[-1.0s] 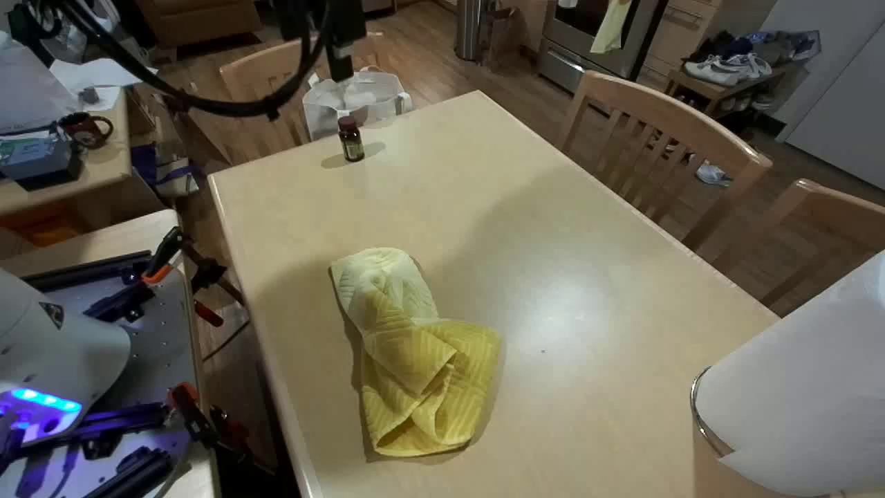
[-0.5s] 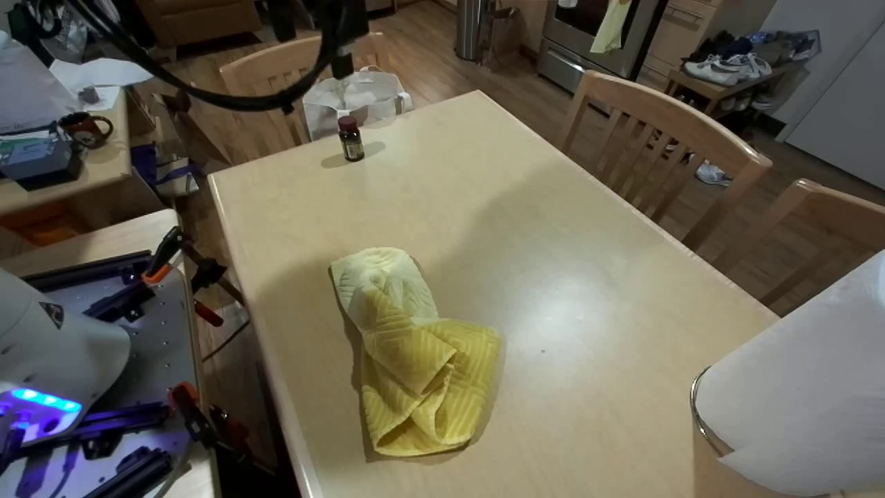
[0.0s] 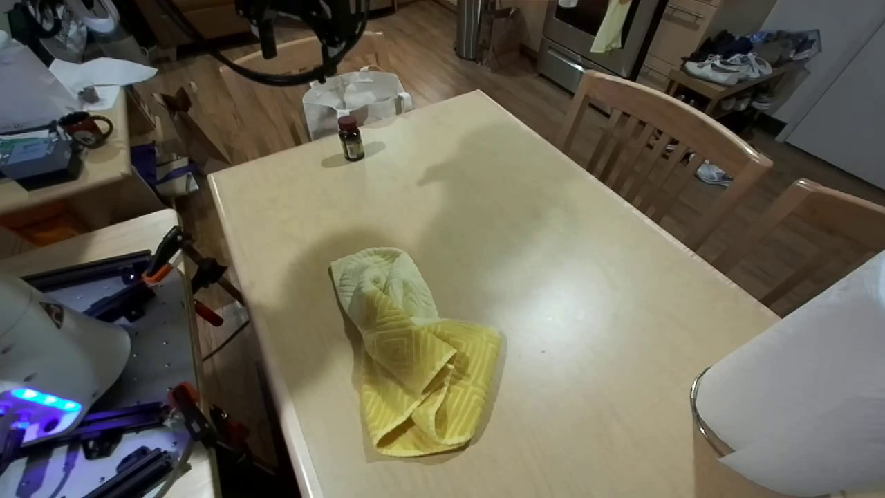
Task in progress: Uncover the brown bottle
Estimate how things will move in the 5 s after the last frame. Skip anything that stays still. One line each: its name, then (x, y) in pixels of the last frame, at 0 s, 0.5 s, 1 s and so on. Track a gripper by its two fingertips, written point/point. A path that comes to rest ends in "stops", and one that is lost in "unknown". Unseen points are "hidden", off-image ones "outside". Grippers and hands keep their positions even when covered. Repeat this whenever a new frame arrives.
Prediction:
gripper: (329, 75)/(274, 60) (327, 72)/(270, 64) (354, 76)/(303, 77) (358, 99)/(315, 104) (359, 103)/(320, 110) (367, 116)/(329, 122) (365, 127)/(337, 131) (364, 129)/(339, 132) (369, 126)/(333, 130) (372, 121)/(336, 125) (367, 126)/(346, 128)

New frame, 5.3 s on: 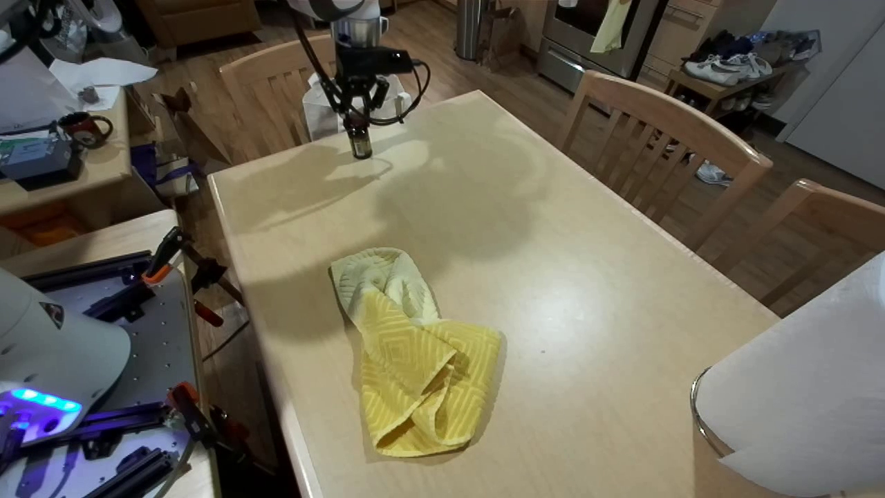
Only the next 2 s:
dark red bottle cap: (357, 120) (359, 119) (402, 122) (436, 126) (437, 128)
gripper: (366, 126)/(348, 128) (367, 121)/(349, 123) (377, 115)/(343, 118) (370, 115)/(330, 113) (368, 113)/(328, 109)

